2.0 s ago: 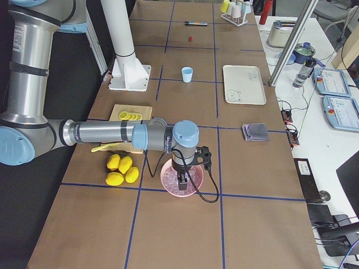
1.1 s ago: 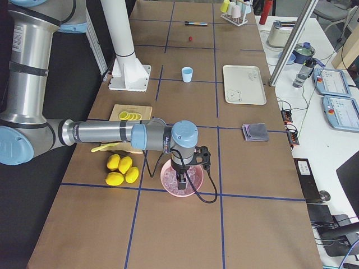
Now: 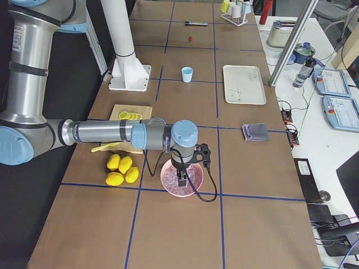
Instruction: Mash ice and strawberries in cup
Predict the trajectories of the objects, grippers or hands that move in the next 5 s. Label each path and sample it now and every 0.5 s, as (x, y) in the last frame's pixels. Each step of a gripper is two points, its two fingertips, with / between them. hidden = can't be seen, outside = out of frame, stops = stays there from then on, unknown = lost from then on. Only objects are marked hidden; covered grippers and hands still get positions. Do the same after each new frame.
clear ice cube: (172, 179) (172, 179) (172, 179) (172, 179) (172, 179) (172, 179) (172, 179) (173, 178) (173, 178) (176, 157) (180, 123)
robot's right gripper: (178, 163)/(181, 182) (179, 160)/(180, 179) (183, 159)/(182, 177) (182, 162)/(180, 178) (182, 163)/(178, 177) (178, 165)/(174, 178) (178, 165)/(174, 177) (179, 166)/(175, 177) (178, 169)/(176, 175) (179, 165)/(178, 170) (183, 132)/(182, 137)

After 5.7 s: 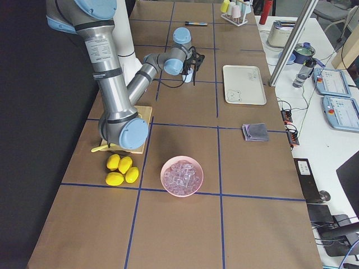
robot's right gripper: (188, 70)/(186, 74) (191, 62)/(189, 65) (190, 65)/(187, 69) (192, 62)/(187, 70) (196, 76)/(189, 86) (192, 110)/(189, 123) (185, 144)/(183, 159) (181, 163)/(178, 179) (180, 169)/(176, 186) (181, 172)/(177, 187) (181, 174)/(177, 187)

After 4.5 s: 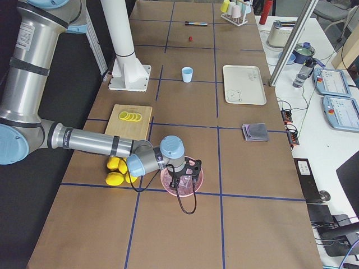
clear ice cube: (174, 189) (174, 189) (174, 189) (174, 188) (173, 186) (174, 178) (175, 152) (182, 115) (187, 86) (187, 76) (187, 66)
robot's right gripper: (181, 172)/(177, 187) (181, 174)/(177, 188) (181, 175)/(177, 188) (180, 176)/(176, 188) (179, 179)/(178, 184) (177, 172)/(176, 177) (179, 148)/(178, 153) (186, 108)/(185, 113) (188, 75)/(187, 79) (192, 64)/(191, 67) (190, 64)/(188, 67)

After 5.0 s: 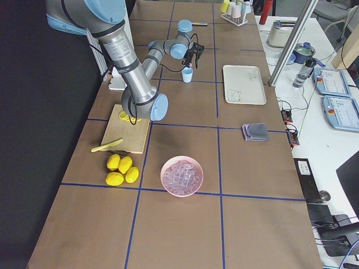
robot's right gripper: (189, 64)/(188, 67) (189, 64)/(185, 70) (192, 67)/(186, 77) (198, 99)/(194, 112) (197, 133)/(193, 149) (189, 155)/(185, 171) (189, 162)/(185, 179) (189, 168)/(185, 185) (188, 169)/(184, 185) (188, 170)/(184, 185) (188, 173)/(185, 183)

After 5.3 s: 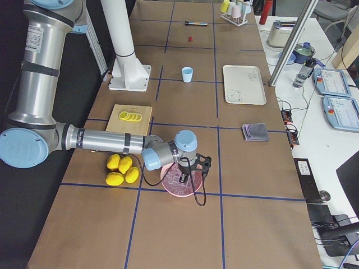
clear ice cube: (183, 182) (185, 160) (186, 132) (186, 95) (186, 69) (184, 63) (183, 67) hidden hidden hidden hidden
robot's left gripper: outside outside outside outside outside outside outside outside (198, 5)/(196, 9) (194, 23)/(193, 28) (192, 30)/(190, 36)
robot's right gripper: (187, 174)/(186, 179) (188, 158)/(187, 162) (193, 123)/(191, 127) (193, 84)/(191, 88) (191, 64)/(189, 67) (190, 63)/(188, 66) (188, 65)/(185, 69) (192, 62)/(184, 71) (193, 75)/(186, 86) (194, 93)/(187, 105) (194, 96)/(187, 109)

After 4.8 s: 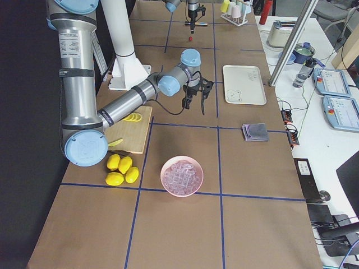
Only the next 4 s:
robot's left gripper: (193, 27)/(192, 33) (191, 32)/(189, 38) (191, 34)/(190, 40) (192, 35)/(190, 40) (191, 35)/(190, 41) (191, 38)/(191, 40) (196, 46)/(196, 48) (192, 60)/(192, 62) (190, 65)/(190, 67)

